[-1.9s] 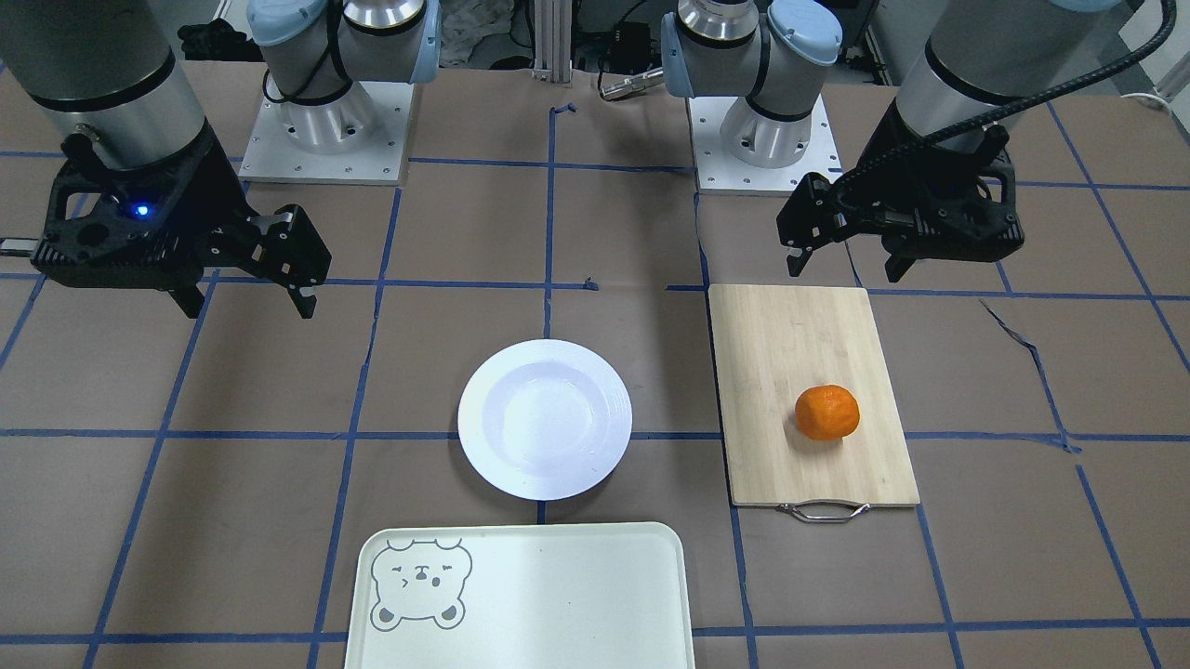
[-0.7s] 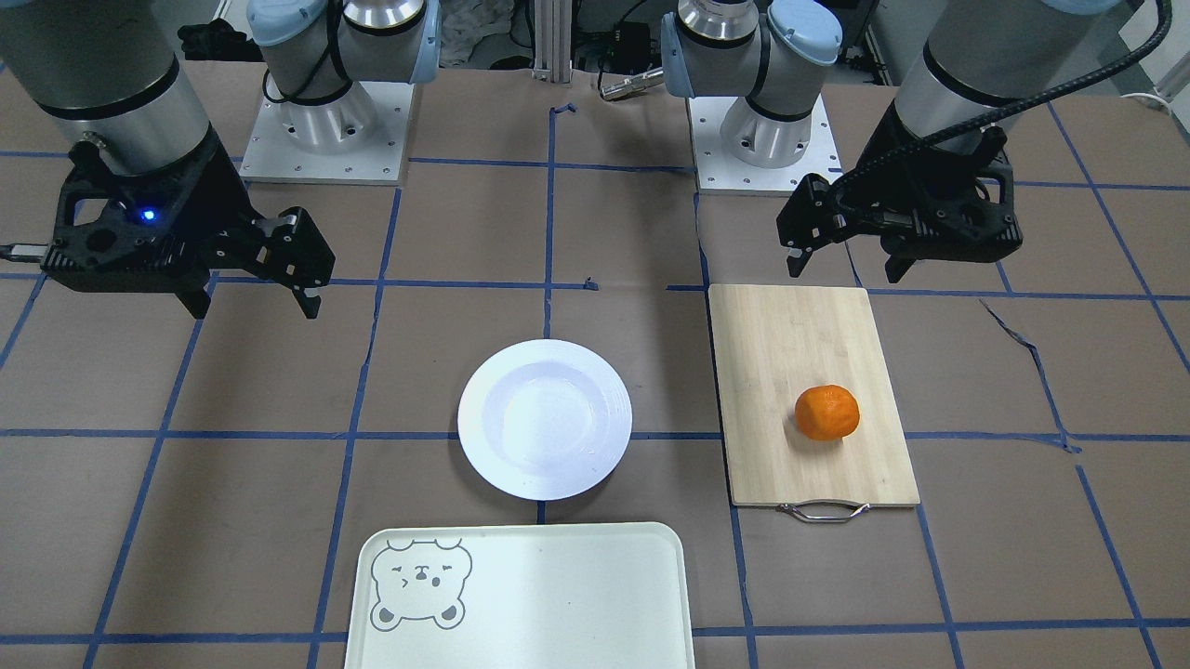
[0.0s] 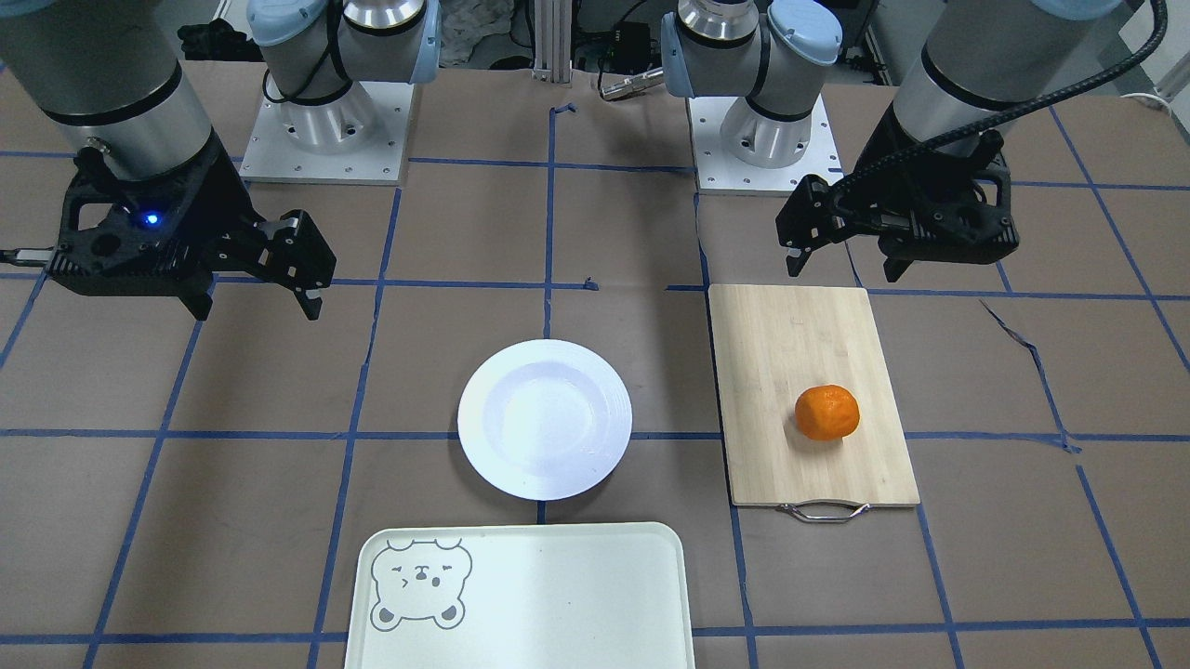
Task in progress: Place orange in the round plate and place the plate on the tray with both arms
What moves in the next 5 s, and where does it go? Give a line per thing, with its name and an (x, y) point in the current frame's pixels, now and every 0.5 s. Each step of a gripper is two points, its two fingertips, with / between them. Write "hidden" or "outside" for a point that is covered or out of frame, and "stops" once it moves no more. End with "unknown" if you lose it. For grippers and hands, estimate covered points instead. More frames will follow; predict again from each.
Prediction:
robot's left gripper: (883, 275)/(794, 270) (879, 280)/(793, 276) (874, 321)/(796, 321) (890, 353)/(821, 361) (880, 372)/(817, 383) (869, 392)/(809, 407) (866, 380)/(808, 401) (864, 380)/(806, 400) (862, 396)/(805, 415) (853, 415)/(809, 431) (848, 410)/(808, 427)

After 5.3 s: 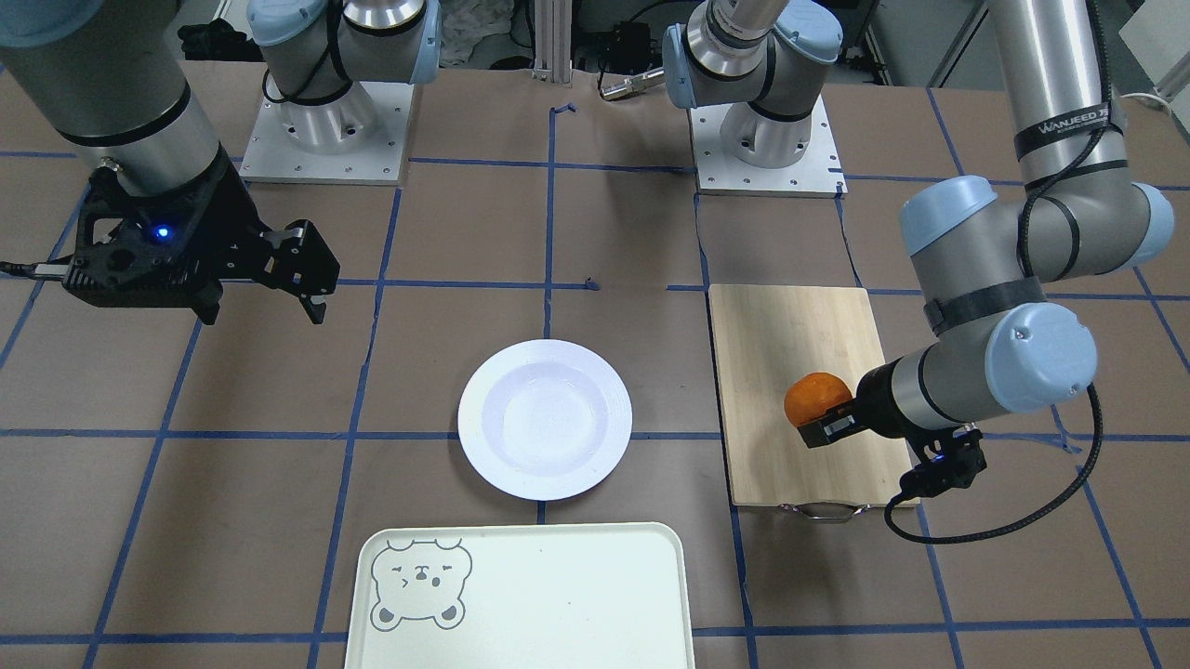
orange: (818, 401) (693, 418) (575, 424) (561, 414) (572, 414) (573, 429) (573, 429) (573, 429) (573, 429) (572, 432) (566, 452)
white round plate: (545, 418) (545, 418) (545, 418) (545, 418) (545, 418) (545, 418) (545, 418) (545, 418) (545, 418) (544, 420) (536, 440)
robot's left gripper: (844, 411)/(804, 431) (729, 430)/(686, 452) (599, 444)/(554, 463) (602, 425)/(537, 449) (753, 434)/(681, 454) (891, 388)/(819, 419) (927, 367)/(852, 399) (896, 358)/(810, 362) (875, 299)/(790, 298) (862, 255)/(780, 254) (862, 256)/(780, 255)
robot's right gripper: (317, 315)/(220, 315) (316, 315)/(219, 315) (316, 315)/(218, 315) (316, 315)/(218, 315) (330, 336)/(238, 337) (414, 391)/(341, 398) (466, 408)/(407, 415) (496, 418)/(442, 422) (520, 415)/(467, 419) (516, 417)/(479, 419) (500, 424)/(492, 424)

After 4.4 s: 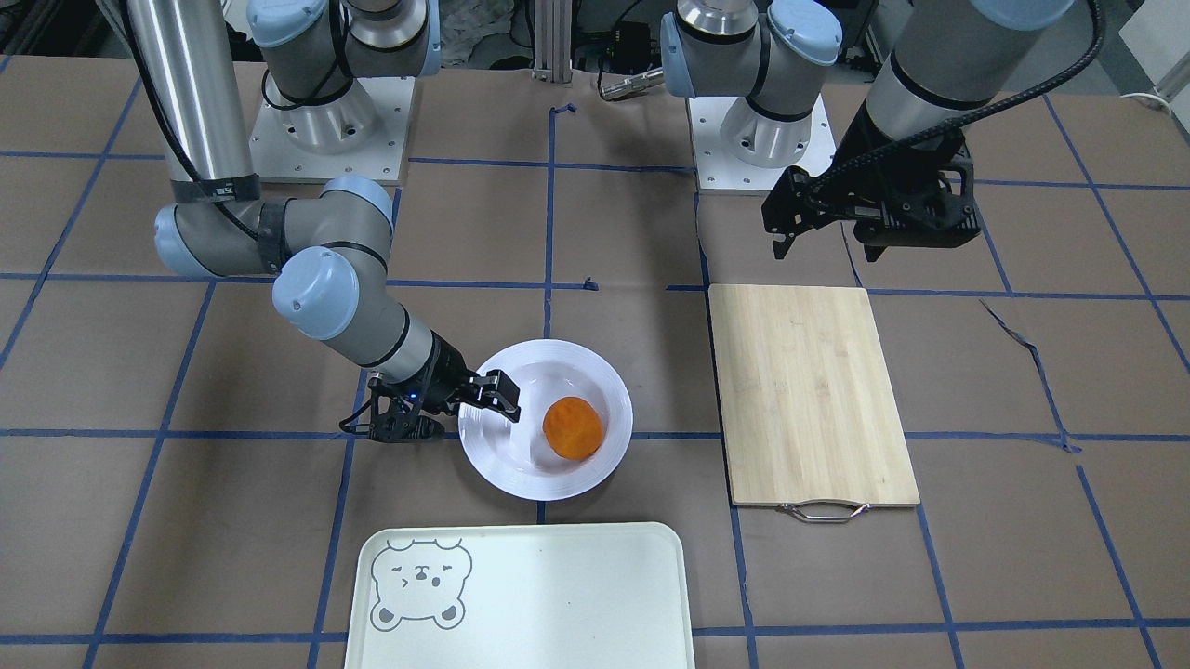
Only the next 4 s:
orange: (573, 429) (567, 450) (561, 471) (552, 555) (542, 645) (539, 651) (535, 656) stops
white round plate: (545, 418) (536, 438) (528, 458) (518, 532) (509, 612) (509, 616) stops
robot's right gripper: (517, 416)/(477, 418) (501, 422)/(492, 422) (484, 446)/(479, 446) (462, 498)/(458, 498) (454, 612)/(450, 611) (456, 624)/(444, 621) (423, 637)/(357, 629) (351, 551)/(257, 547) (326, 354)/(219, 349)

